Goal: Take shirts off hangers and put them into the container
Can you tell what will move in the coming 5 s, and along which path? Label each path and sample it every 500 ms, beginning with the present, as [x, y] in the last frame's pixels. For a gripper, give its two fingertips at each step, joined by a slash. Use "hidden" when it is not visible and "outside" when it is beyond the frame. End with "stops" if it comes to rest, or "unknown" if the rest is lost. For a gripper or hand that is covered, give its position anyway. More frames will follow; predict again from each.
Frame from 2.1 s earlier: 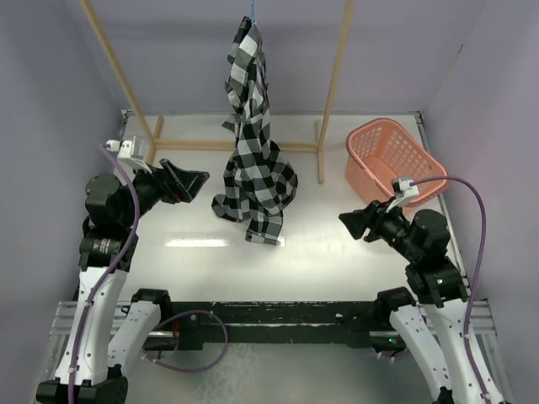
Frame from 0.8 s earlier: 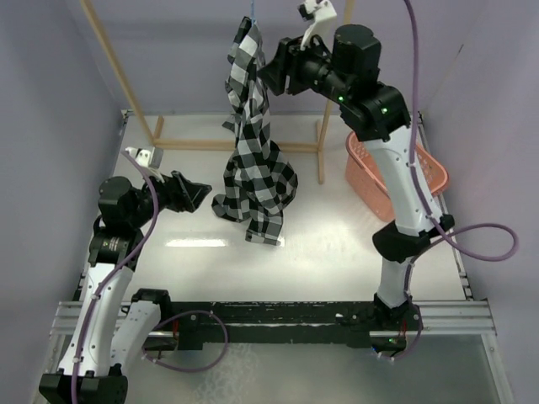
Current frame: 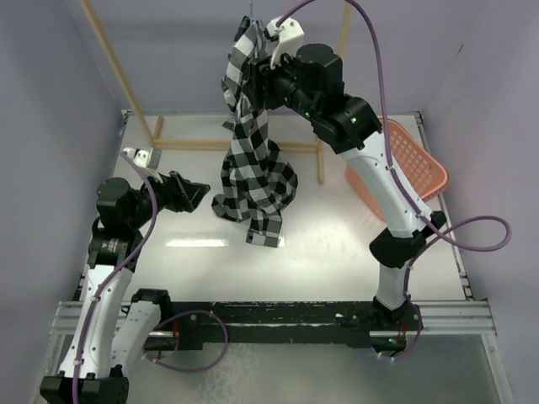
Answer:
black and white plaid shirt: [253, 150] [255, 150] [257, 146] [262, 138] [268, 128] [288, 146] [297, 194] [294, 220] stops
blue wire hanger: [248, 52] [250, 52] [251, 52] [257, 47] [267, 37] [277, 76] [286, 148] [280, 188] [275, 189] [273, 182] [274, 182]
robot's left gripper: [190, 180]/[208, 185] [191, 180]/[208, 186] [191, 180]/[208, 186] [190, 180]/[207, 185] [191, 179]/[208, 185] [190, 175]/[209, 183] [205, 166]/[218, 176] [215, 164]/[230, 176] [216, 156]/[232, 167] [230, 155]/[246, 170] [239, 158]/[239, 158]
robot's right gripper: [242, 87]/[261, 79] [240, 92]/[259, 84] [260, 92]/[263, 91] [271, 80]/[272, 80] [279, 71]/[280, 71] [302, 90]/[302, 90] [329, 186]/[330, 186] [315, 219]/[316, 219] [316, 218]/[316, 218] [312, 209]/[312, 209] [318, 210]/[318, 209]

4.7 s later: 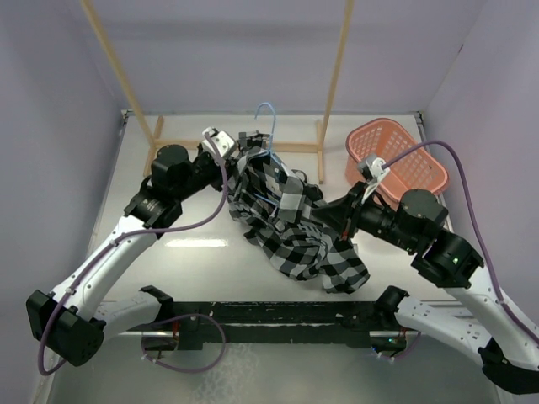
black and white plaid shirt: [291, 220] [291, 219] [292, 219] [292, 219] [291, 220] [291, 219] [291, 210] [285, 196] [279, 186] [279, 185] [286, 188]
blue wire hanger: [274, 182] [274, 183] [275, 183] [277, 183] [278, 183] [280, 181] [281, 170] [282, 155] [281, 146] [280, 144] [285, 151]
robot's left gripper: [237, 160]/[239, 162] [237, 154]/[240, 158] [244, 156]/[245, 157] [228, 147]/[228, 148] [217, 140]/[218, 140] [237, 147]/[237, 148] [233, 134]/[233, 134] [232, 125]/[233, 125] [228, 120]/[228, 120] stops
robot's right gripper: [313, 210]/[313, 209] [318, 211]/[318, 211] [315, 215]/[315, 215] [315, 212]/[328, 202] [345, 179]/[367, 170] [307, 176]/[325, 170] [297, 182]/[314, 176] [292, 179]/[306, 175] [307, 175]/[329, 172] [292, 173]/[314, 170] [344, 163]/[344, 163]

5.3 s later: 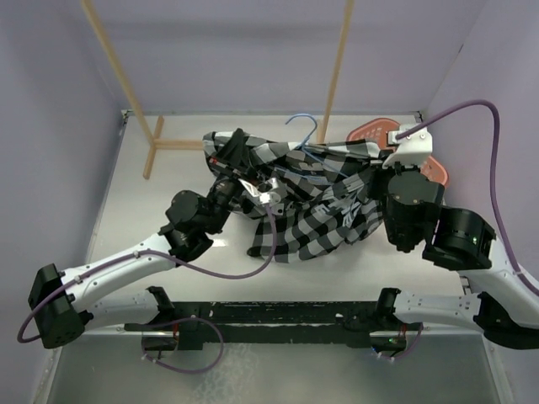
black and white plaid shirt: [299, 194] [290, 198] [284, 199] [269, 199] [266, 200] [264, 196] [261, 191] [259, 188] [263, 193] [271, 201] [270, 212]
blue wire hanger: [295, 166] [292, 167] [292, 168] [285, 171] [284, 176] [271, 166] [254, 151] [240, 140] [242, 151] [244, 159] [249, 173]
robot's left gripper: [240, 128]/[241, 128] [235, 120]/[235, 120] [237, 113]/[238, 113] [225, 106]/[225, 106] [224, 108]/[224, 109] [163, 82]/[163, 82] [175, 102]/[175, 102] [183, 125]/[183, 126] [186, 135]/[186, 135] [205, 147]/[205, 147] [190, 142]/[190, 142]
robot's right gripper: [381, 157]/[382, 157] [370, 182]/[370, 182] [370, 191]/[371, 191] [347, 204]/[347, 204] [345, 214]/[346, 214] [364, 236]/[384, 234] [337, 213]/[357, 206] [330, 204]/[353, 193] [328, 184]/[329, 183] [387, 183]/[387, 183] [340, 198]/[360, 192]

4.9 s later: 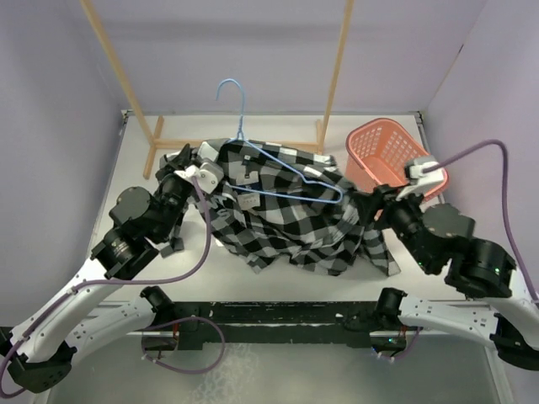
black and white plaid shirt: [276, 207] [254, 225] [258, 230] stops
blue wire hanger: [246, 166] [259, 192] [263, 205] [265, 212] [267, 211] [270, 208] [281, 207] [320, 207] [345, 185] [336, 133] [291, 75]
robot's left gripper: [192, 145]/[192, 145] [209, 156]/[209, 156] [224, 167]/[224, 167] [227, 168]/[228, 168] [227, 168]/[227, 168] [228, 168]/[228, 168] [220, 156]/[235, 171] [223, 161]/[234, 171] [224, 168]/[234, 177] [222, 169]/[232, 177] [218, 168]/[228, 176]
robot's right gripper: [351, 191]/[370, 187] [354, 206]/[370, 196] [308, 229]/[319, 217] [298, 224]/[309, 213] [303, 220]/[313, 209] [289, 220]/[296, 212] [304, 214]/[305, 214] [347, 217]/[347, 217] [370, 211]/[371, 210] [346, 150]/[346, 149] [306, 91]/[306, 91]

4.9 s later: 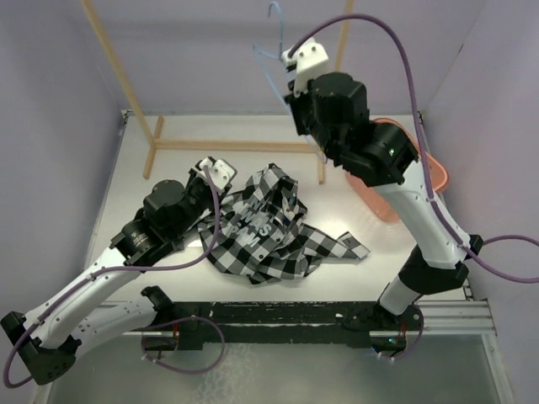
black and white plaid shirt: [260, 231] [260, 231] [260, 231] [260, 231] [260, 231] [260, 231] [260, 231] [260, 231] [260, 233] [268, 229] [324, 180]
blue wire hanger: [286, 84] [308, 38] [302, 39] [302, 46] stops
robot's left gripper: [220, 168]/[230, 176] [223, 170]/[232, 178] [223, 171]/[232, 179] [225, 172]/[234, 180] [232, 182]/[236, 185] [212, 196]/[216, 196] [215, 215]/[218, 214] [227, 227]/[228, 226] [248, 232]/[248, 232] [257, 235]/[257, 235] [251, 194]/[251, 194]
robot's right gripper: [298, 100]/[298, 100] [317, 52]/[317, 51] [308, 54]/[308, 54] [300, 67]/[331, 57] [328, 169]/[352, 162] [298, 218]/[320, 217] [283, 220]/[303, 221] [272, 226]/[291, 226] [256, 227]/[273, 227] [263, 222]/[263, 222] [317, 154]/[317, 154]

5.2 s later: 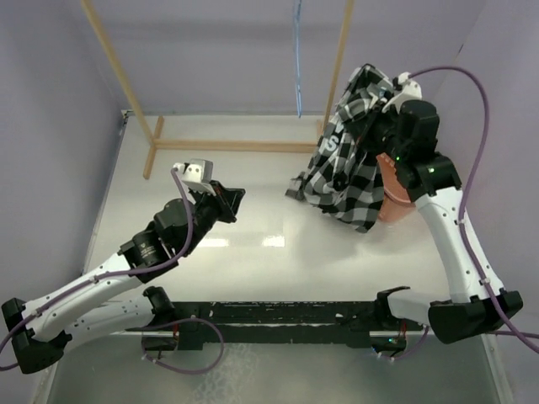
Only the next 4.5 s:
black and white plaid shirt: [350, 157] [380, 103] [415, 108] [447, 116] [454, 109] [440, 117] [433, 118] [416, 129] [400, 143] [389, 163]
robot's left gripper: [243, 189]/[243, 189] [235, 195]/[236, 195] [232, 198]/[233, 198] [236, 199]/[237, 200] [242, 202]/[243, 202] [240, 203]/[241, 203] [242, 205]/[242, 206] [238, 207]/[238, 207] [240, 210]/[241, 211] [240, 212]/[241, 213]
robot's right gripper: [349, 126]/[350, 126] [398, 52]/[399, 52] [451, 40]/[452, 41] [475, 51]/[476, 52] [522, 30]/[524, 31] [469, 40]/[471, 40] [464, 47]/[466, 47] [425, 71]/[426, 71] [412, 109]/[413, 109] [389, 149]/[390, 149]

